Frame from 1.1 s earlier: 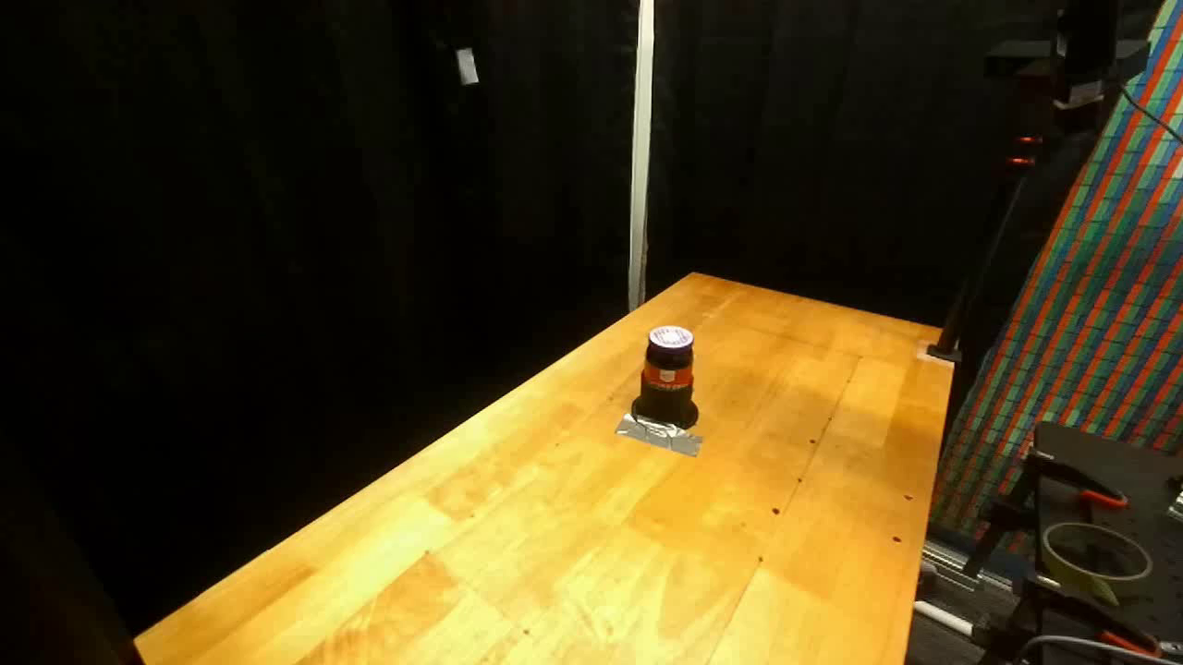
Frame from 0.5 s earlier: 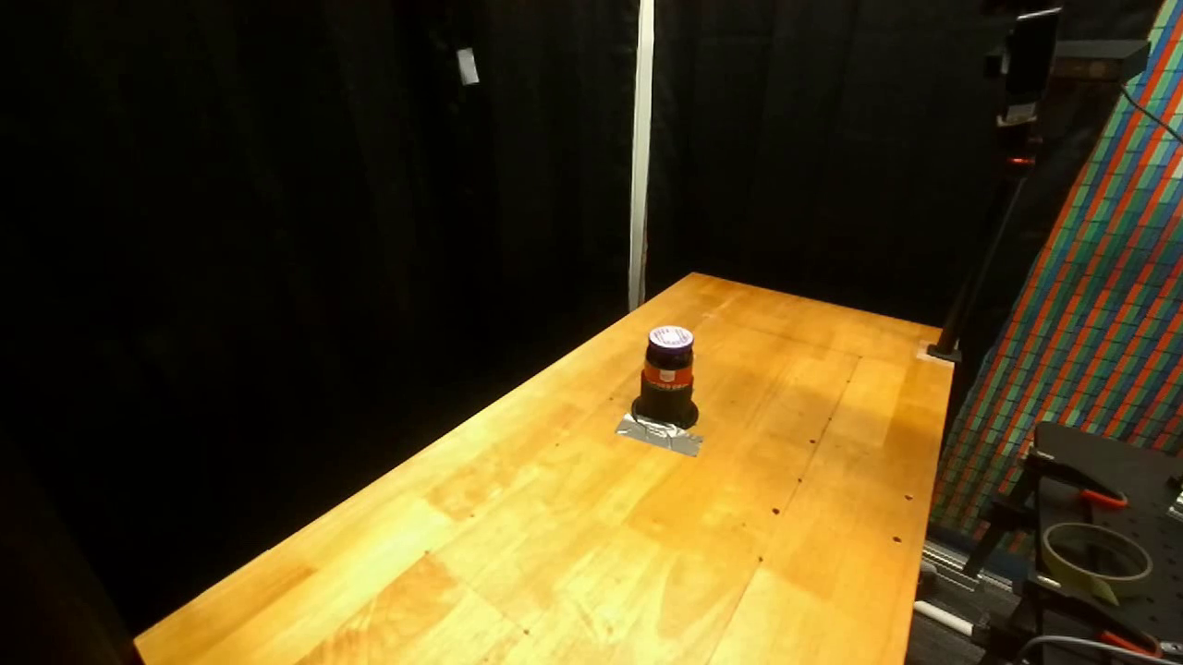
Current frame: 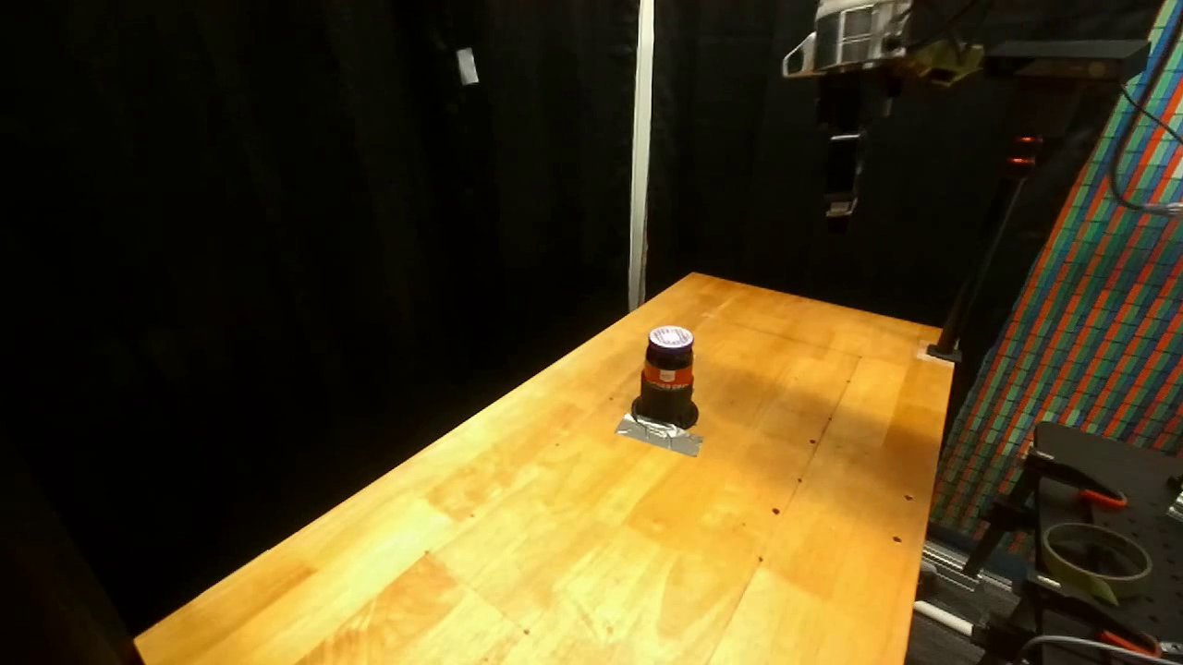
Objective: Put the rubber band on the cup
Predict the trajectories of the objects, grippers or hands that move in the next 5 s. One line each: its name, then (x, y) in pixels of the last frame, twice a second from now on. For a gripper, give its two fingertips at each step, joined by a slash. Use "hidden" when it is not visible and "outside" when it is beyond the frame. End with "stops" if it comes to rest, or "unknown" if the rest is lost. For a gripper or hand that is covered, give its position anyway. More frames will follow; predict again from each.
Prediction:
rubber band: (841, 205) (729, 266) (675, 291) (651, 311) (653, 336) (675, 342) (689, 346) (694, 349) (692, 348) (698, 347) (713, 346)
gripper: (845, 217)/(839, 232) (742, 274)/(729, 288) (683, 296)/(666, 310) (661, 317)/(641, 332) (667, 342)/(646, 360) (691, 346)/(672, 367) (715, 338)/(701, 363) (706, 347)/(698, 369) (709, 361)/(708, 366) (740, 357)/(740, 364) (772, 349)/(774, 357)

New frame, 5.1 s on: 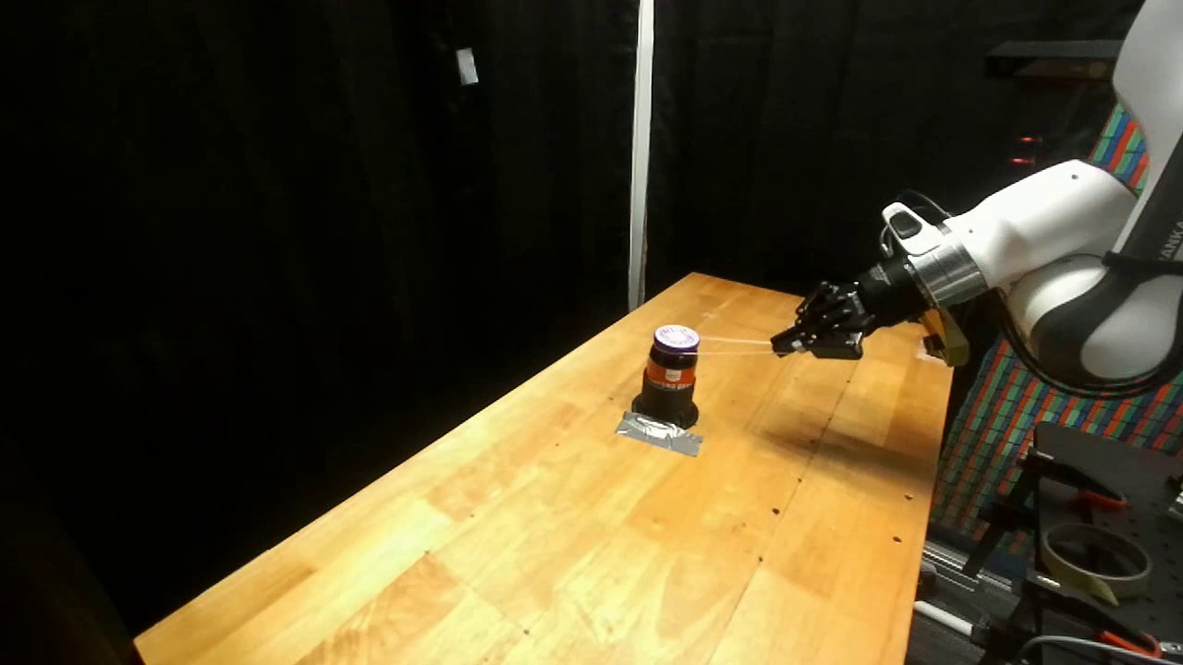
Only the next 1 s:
rubber band: (715, 345) (671, 349) (671, 349)

